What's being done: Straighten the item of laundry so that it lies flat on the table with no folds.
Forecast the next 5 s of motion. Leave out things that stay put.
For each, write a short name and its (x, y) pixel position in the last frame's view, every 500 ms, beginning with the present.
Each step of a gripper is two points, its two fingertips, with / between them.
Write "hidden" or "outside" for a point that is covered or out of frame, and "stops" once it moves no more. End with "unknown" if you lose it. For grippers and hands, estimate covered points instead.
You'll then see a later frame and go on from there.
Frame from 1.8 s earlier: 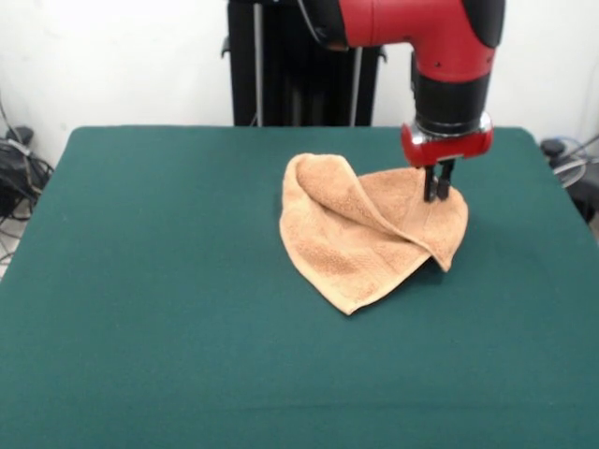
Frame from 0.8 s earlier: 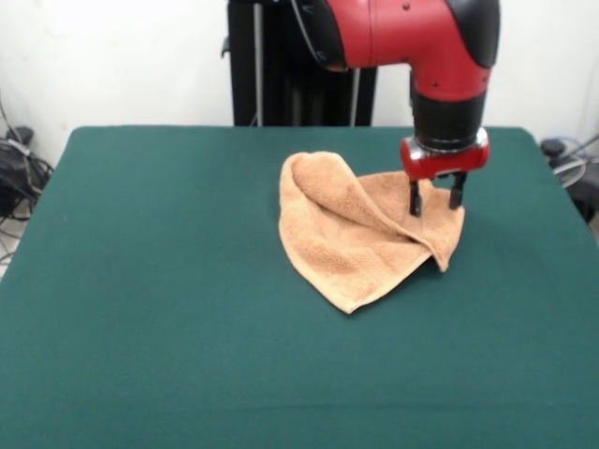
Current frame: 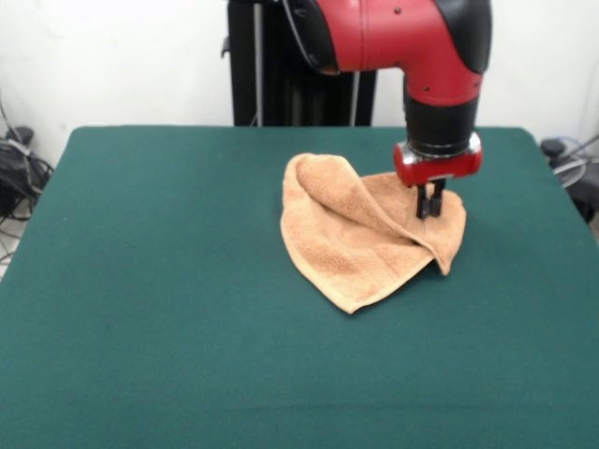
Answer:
orange towel: (366, 229) (365, 229) (364, 230) (364, 231) (364, 231) (364, 231) (362, 227) (363, 224) (369, 220) (378, 216) (391, 206)
gripper: (435, 216)/(435, 216) (448, 214)/(432, 217) (458, 216)/(430, 222) (449, 218)/(431, 223) (434, 223)/(434, 223) (434, 221)/(434, 221) (434, 210)/(434, 210) (439, 199)/(439, 199) (449, 172)/(449, 172) (455, 143)/(455, 143) (460, 120)/(460, 120)

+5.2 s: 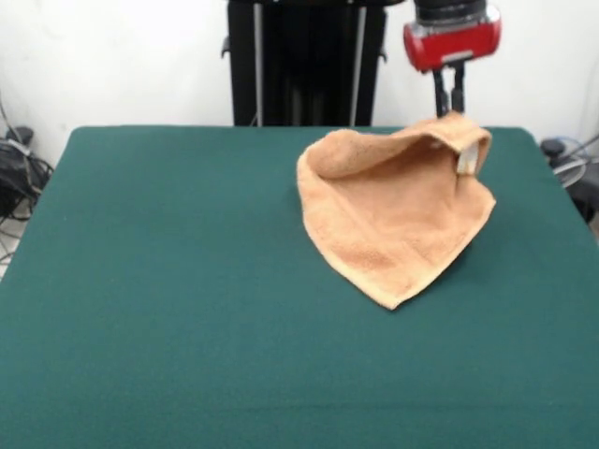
orange towel: (395, 200) (416, 164) (432, 163) (426, 206) stops
gripper: (458, 114)/(458, 114) (452, 50)/(452, 50) (473, 2)/(455, 6) outside/(448, 7) (491, 9)/(451, 17) (487, 24)/(448, 31) (463, 56)/(423, 61) (439, 89)/(400, 95) (419, 123)/(380, 129) (404, 149)/(367, 155) (400, 176)/(364, 183)

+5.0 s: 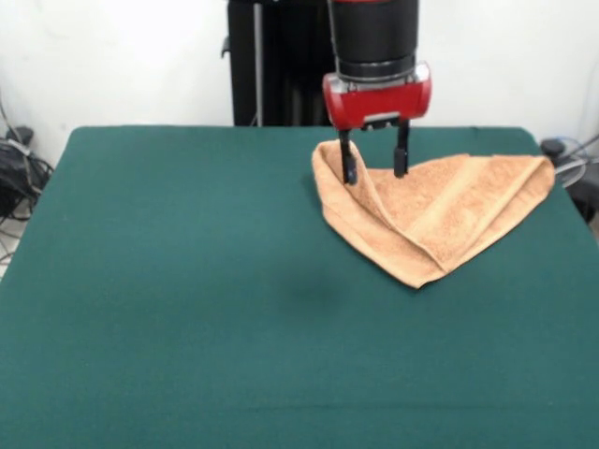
gripper: (400, 177)/(364, 183) (394, 195)/(358, 202) (393, 214)/(356, 220) (405, 230)/(370, 237) (414, 236)/(381, 243) (406, 244)/(373, 250) (386, 244)/(353, 249) (378, 247)/(346, 251) (381, 250)/(351, 254) (387, 242)/(357, 246) (391, 242)/(361, 247)

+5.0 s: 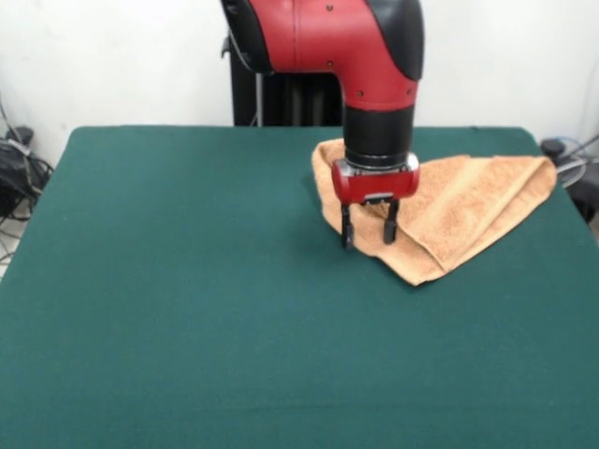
orange towel: (426, 206) (426, 206) (425, 208) (425, 209) (424, 206) (376, 174) (324, 142) (304, 138) (309, 139) (372, 161) (396, 162)
gripper: (390, 241)/(360, 245) (390, 247)/(360, 251) (390, 247)/(360, 251) (377, 250)/(376, 250) (376, 247)/(376, 247) (347, 172)/(347, 172) (296, 92)/(295, 92) (271, 75)/(271, 75) (297, 88)/(296, 88) (345, 33)/(345, 33) outside

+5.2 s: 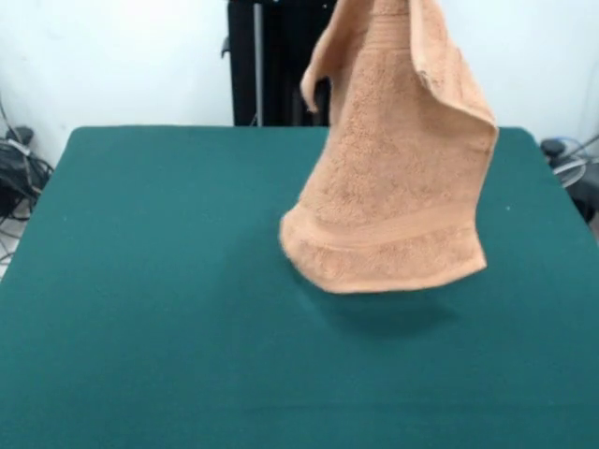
orange towel: (397, 158) (401, 163) (423, 139) (436, 123) (429, 108) (428, 44) (435, 83) (402, 184) (394, 201) (401, 185) (426, 134)
gripper: outside outside outside outside outside outside outside (406, 49)/(406, 49) (406, 99)/(406, 99) (417, 79)/(416, 79) (476, 3)/(476, 3)

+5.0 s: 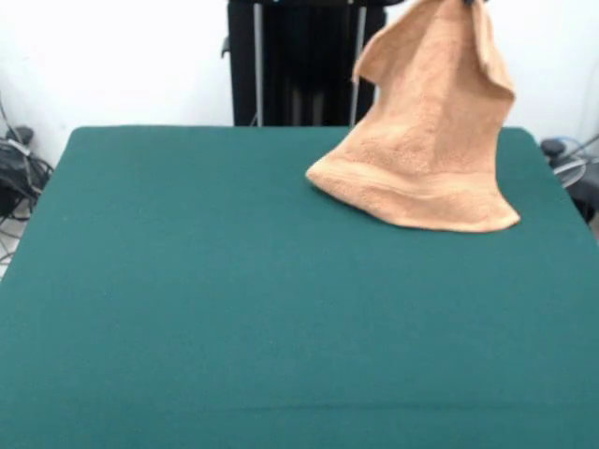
orange towel: (429, 128) (450, 111) (455, 104) (446, 122) (422, 170) (414, 180) (411, 185) (409, 183) (403, 190) (407, 204) (404, 210)
gripper: outside outside outside outside (415, 62)/(415, 62) (388, 94)/(388, 94) (381, 119)/(381, 119) (387, 113)/(386, 113) (387, 129)/(387, 129) (382, 154)/(381, 154) (369, 161)/(369, 161)

